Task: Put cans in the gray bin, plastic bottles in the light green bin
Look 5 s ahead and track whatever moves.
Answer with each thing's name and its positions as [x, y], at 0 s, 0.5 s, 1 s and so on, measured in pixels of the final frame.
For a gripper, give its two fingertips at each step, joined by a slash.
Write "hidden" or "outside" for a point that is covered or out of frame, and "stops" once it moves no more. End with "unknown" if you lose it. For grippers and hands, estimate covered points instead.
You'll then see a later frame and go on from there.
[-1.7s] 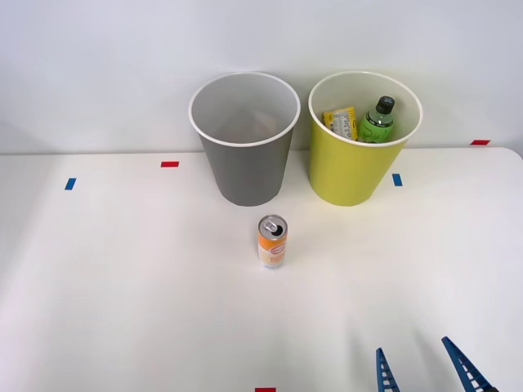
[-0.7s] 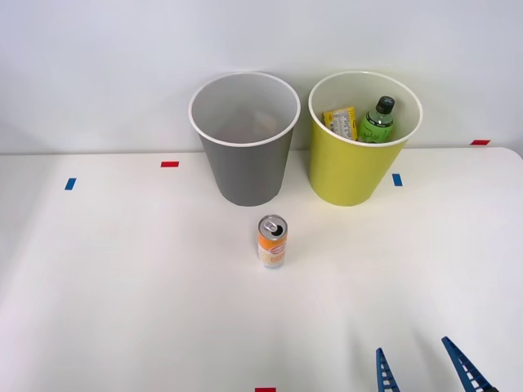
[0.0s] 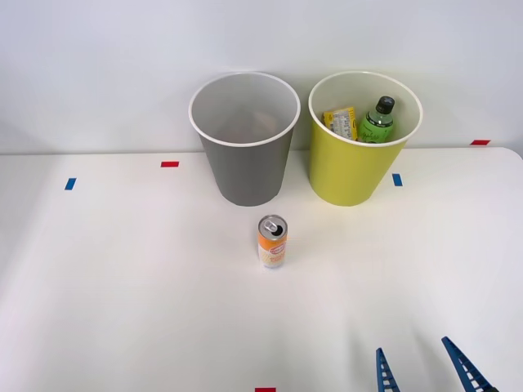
robot's right gripper: [383, 353]/[443, 342] [383, 353]/[443, 342] [383, 353]/[443, 342] [383, 353]/[443, 342] [379, 352]/[440, 335] [346, 347]/[399, 310] [322, 318]/[373, 286] [279, 287]/[325, 254] [263, 270]/[308, 239] [245, 254]/[289, 226] [247, 242]/[281, 221]

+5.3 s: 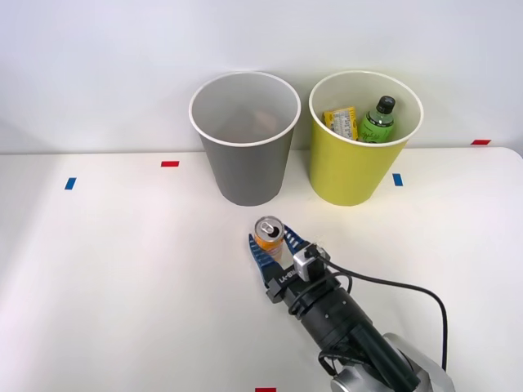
orange and white drink can: [269, 242] [272, 236] [266, 215] [259, 175] [246, 121] [234, 76] [227, 51] hidden hidden hidden hidden
robot's right gripper: [255, 235]/[270, 226] [265, 222]/[266, 221] [259, 198]/[260, 198] [251, 159]/[252, 158] [237, 95]/[238, 94] [221, 47]/[222, 47] [219, 28]/[220, 28] [202, 33]/[235, 28] [202, 49]/[258, 39] [254, 107]/[307, 97] [305, 161]/[360, 147]

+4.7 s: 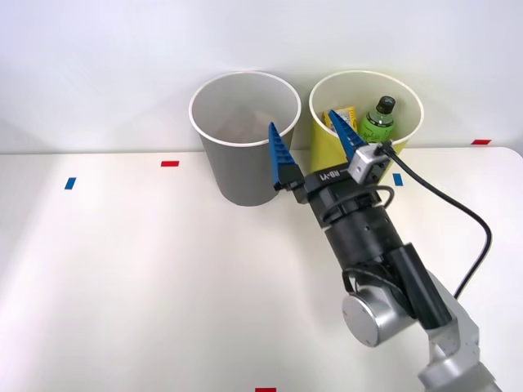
robot's right gripper: [276, 128]/[330, 116] [335, 197]/[391, 180] [366, 267]/[422, 245] [377, 289]/[433, 273] [379, 296]/[437, 282] [384, 311]/[438, 301] [406, 358]/[459, 349] [410, 382]/[478, 376] outside stops

